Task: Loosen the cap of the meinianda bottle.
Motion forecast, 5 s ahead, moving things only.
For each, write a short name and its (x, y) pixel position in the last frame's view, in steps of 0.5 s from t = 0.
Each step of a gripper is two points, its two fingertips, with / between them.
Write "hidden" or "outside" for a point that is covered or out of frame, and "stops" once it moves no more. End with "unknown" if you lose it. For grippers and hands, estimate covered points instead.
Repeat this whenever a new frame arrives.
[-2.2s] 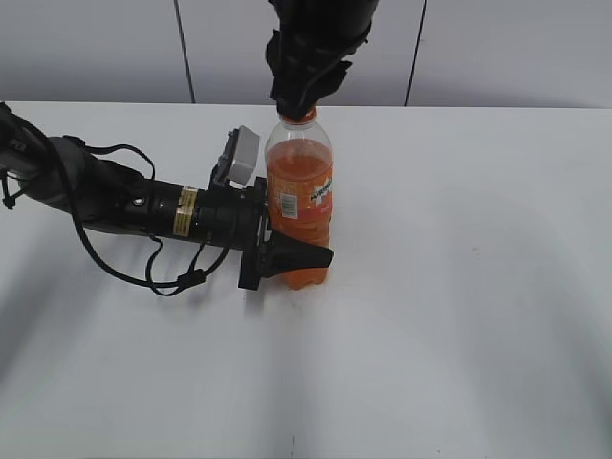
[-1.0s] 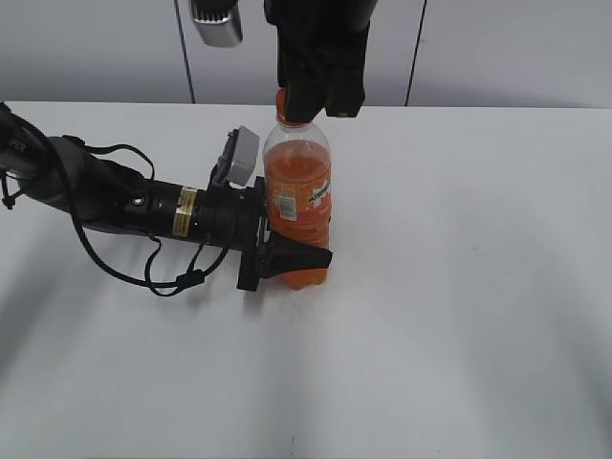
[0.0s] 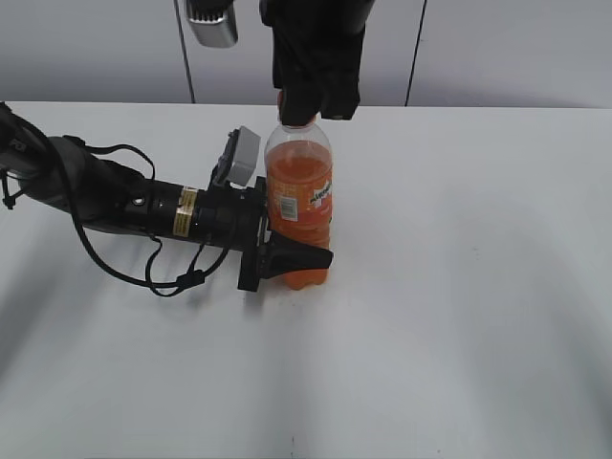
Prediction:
orange bottle cap: (296, 105) (299, 103) (302, 100) stops
robot's right gripper: (291, 125)/(283, 97) (290, 124)/(283, 95) (287, 127)/(279, 88) (254, 72)/(273, 39) (246, 35)/(296, 35) (270, 25)/(323, 35) (281, 46)/(333, 57) (283, 69)/(334, 79) (285, 80)/(336, 89) (283, 92)/(332, 100) (278, 97)/(326, 104)

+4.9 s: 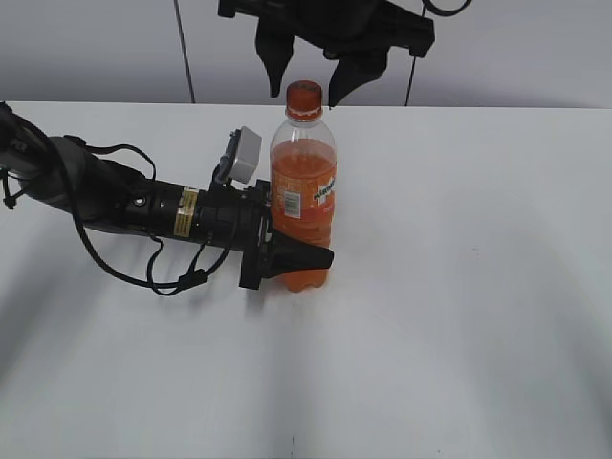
orange bottle cap: (304, 97) (304, 97) (303, 97) (302, 98) (296, 103) (292, 108) (292, 111) stops
robot's right gripper: (277, 96)/(326, 104) (282, 104)/(319, 110) (285, 106)/(317, 108) (285, 111)/(314, 104) (283, 118)/(305, 103) (276, 128)/(290, 108) (279, 131)/(286, 108) (284, 130)/(288, 106) stops

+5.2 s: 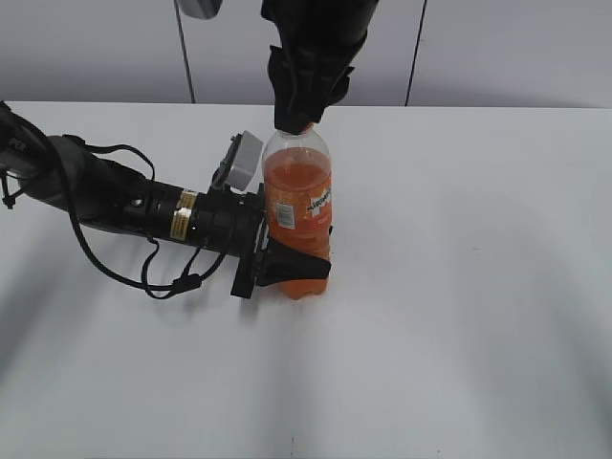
orange bottle cap: (296, 113) (297, 113) (298, 110) (300, 95) (299, 94) (303, 87) (328, 68) (377, 46) (449, 40) (493, 112) (532, 197)
robot's right gripper: (287, 128)/(289, 104) (288, 128)/(291, 104) (288, 128)/(291, 104) (281, 117)/(285, 90) (279, 117)/(283, 91) (284, 109)/(289, 82) (306, 86)/(316, 60) (358, 66)/(376, 45) (436, 50)/(458, 39) (480, 132)/(503, 124) (509, 211)/(534, 206)

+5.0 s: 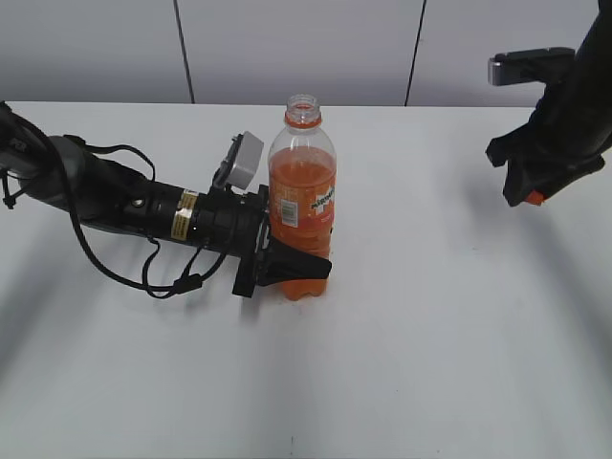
orange bottle cap: (532, 193) (532, 237) (529, 234) (522, 234) (514, 242) (509, 251) (505, 258) stops
robot's left gripper: (337, 242)/(336, 267) (337, 242)/(336, 267) (337, 242)/(336, 267) (337, 242)/(336, 267) (337, 242)/(336, 267) (337, 242)/(336, 267) (337, 242)/(336, 267) (337, 242)/(336, 267) (337, 234)/(336, 266) (339, 191)/(337, 225) (341, 102)/(339, 141)
robot's right gripper: (510, 205)/(534, 200) (515, 250)/(539, 244) (514, 245)/(539, 240) (509, 241)/(534, 238) (498, 253)/(523, 251) (495, 258)/(520, 257) (494, 261)/(523, 260) (487, 228)/(518, 229) (497, 191)/(530, 193) (503, 184)/(536, 186) (509, 136)/(543, 138)

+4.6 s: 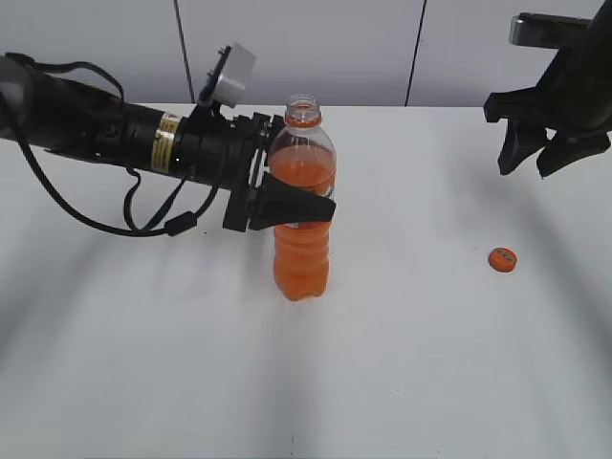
robot's left gripper: (340, 169)/(338, 204) (338, 68)/(337, 109) outside outside (36, 50)/(99, 45) outside/(49, 94) outside outside outside stops
robot's right gripper: (504, 174)/(537, 176) (512, 124)/(546, 126) (507, 53)/(541, 59) (524, 2)/(559, 10) outside outside outside outside outside stops

